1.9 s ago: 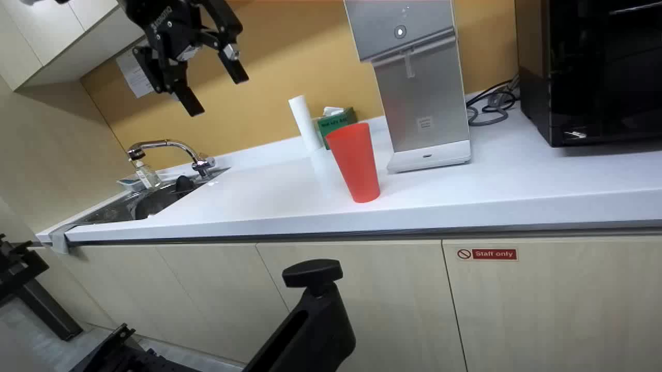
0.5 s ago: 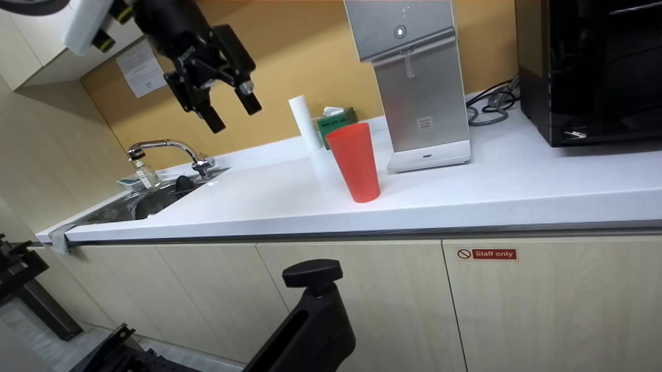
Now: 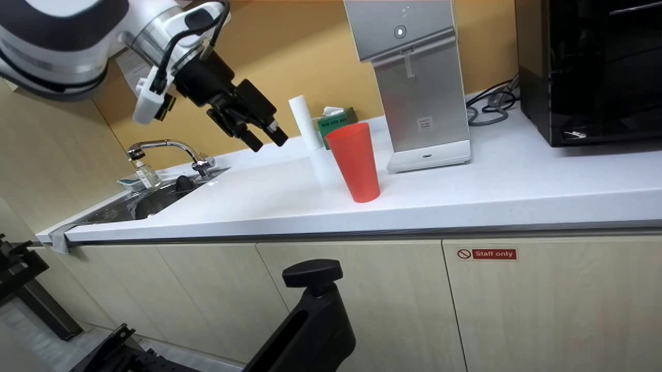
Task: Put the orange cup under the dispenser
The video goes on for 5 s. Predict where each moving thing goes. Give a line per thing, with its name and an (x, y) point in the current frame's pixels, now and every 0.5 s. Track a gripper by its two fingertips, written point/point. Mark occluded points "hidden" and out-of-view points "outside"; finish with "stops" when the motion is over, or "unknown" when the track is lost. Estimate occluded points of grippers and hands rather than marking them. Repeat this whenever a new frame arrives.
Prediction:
gripper: (284, 142)/(262, 147) (287, 141)/(266, 146) (305, 134)/(285, 135) (323, 147)/(306, 146) (324, 160)/(311, 154) (323, 160)/(310, 154) (324, 157)/(311, 153) (333, 163)/(322, 157) (333, 161)/(325, 152) (337, 166)/(333, 160) (339, 166)/(332, 160)

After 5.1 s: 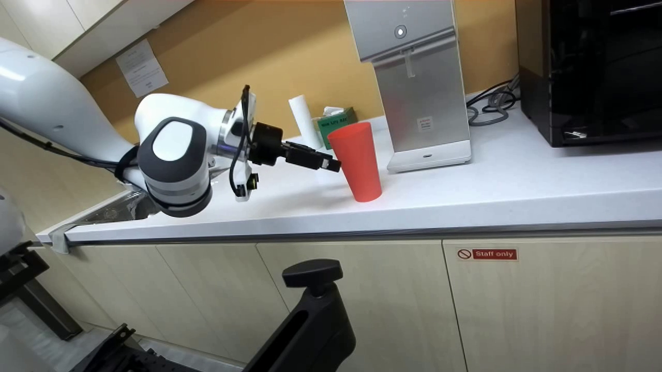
orange plastic cup: (357, 160) (362, 155) (367, 150) (372, 145) (384, 133) (388, 123) (386, 117) (394, 119) (407, 125) stops
gripper: (339, 166)/(331, 160) (347, 160)/(338, 157) (361, 160)/(351, 158) (372, 145)/(362, 145) (387, 128)/(375, 130) (393, 127)/(379, 129) (386, 108)/(373, 115) (398, 116)/(383, 123) (414, 123)/(398, 128) (415, 121)/(397, 126) (419, 112)/(397, 119)

